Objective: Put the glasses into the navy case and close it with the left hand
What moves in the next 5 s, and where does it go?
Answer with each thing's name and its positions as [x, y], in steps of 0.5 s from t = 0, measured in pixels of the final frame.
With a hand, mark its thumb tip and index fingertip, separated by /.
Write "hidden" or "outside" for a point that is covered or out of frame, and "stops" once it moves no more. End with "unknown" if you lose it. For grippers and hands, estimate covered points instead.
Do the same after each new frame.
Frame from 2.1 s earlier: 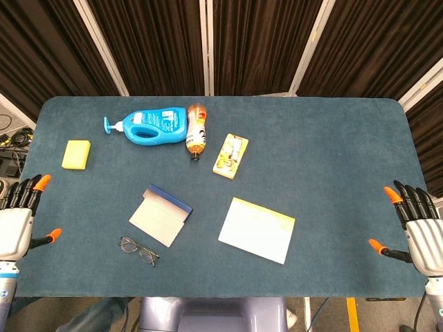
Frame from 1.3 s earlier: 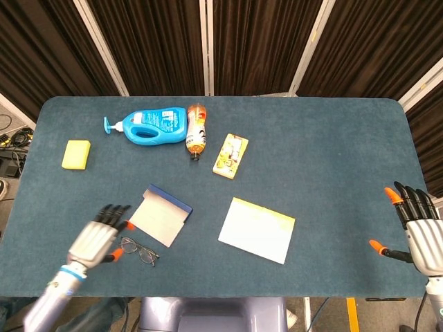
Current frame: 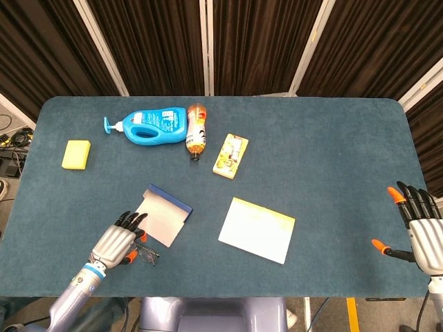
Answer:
thin-framed glasses: [138, 251] [138, 251] [137, 250] [138, 243] [148, 219] [156, 213] [160, 213] [161, 213] [163, 212] [169, 208] [171, 205]
left robot hand: [136, 252]/[144, 241] [136, 250]/[141, 243] [136, 248]/[138, 247] [138, 239]/[139, 239] [150, 215]/[150, 214] [156, 211]/[157, 210] [153, 218]/[163, 183] [155, 219]/[170, 177] [159, 215]/[175, 174] [168, 209]/[184, 168] [172, 203]/[186, 163]

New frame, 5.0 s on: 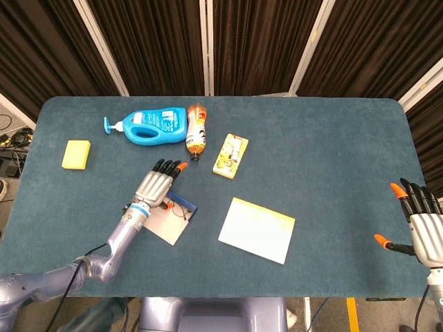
thin-framed glasses: [171, 205] [171, 205] [171, 205] [171, 205] [171, 205] [172, 204] [173, 202] [172, 202] [161, 211] [145, 218] hidden
navy glasses case: [165, 213] [165, 213] [165, 213] [165, 213] [165, 213] [165, 213] [166, 209] [167, 206] [159, 212] [143, 220] [145, 226]
left robot hand: [172, 203]/[186, 163] [160, 212]/[176, 170] [148, 226]/[162, 200] [148, 233]/[161, 212] [150, 233]/[163, 212] [152, 231]/[163, 212] [153, 225]/[163, 212] [153, 218]/[162, 211] [147, 217]/[151, 216] [129, 222]/[133, 222] [134, 223]/[139, 221]
right robot hand: [374, 235]/[391, 184] [373, 237]/[388, 185] [372, 238]/[387, 186] [372, 238]/[387, 186] [372, 238]/[388, 186] [372, 238]/[387, 186] [371, 238]/[386, 187] stops

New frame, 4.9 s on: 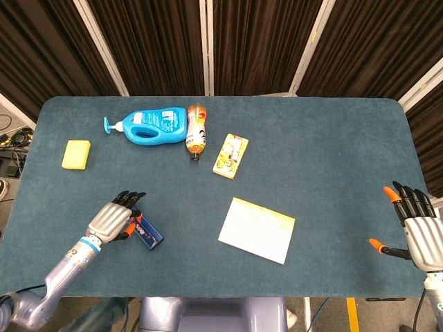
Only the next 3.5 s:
left robot hand: [134, 223]/[138, 222] [138, 221]/[143, 219] [137, 222]/[153, 188] [133, 239]/[157, 201] [137, 237]/[160, 211] [139, 234]/[152, 212] [136, 228]/[156, 190] [87, 229]/[87, 176]

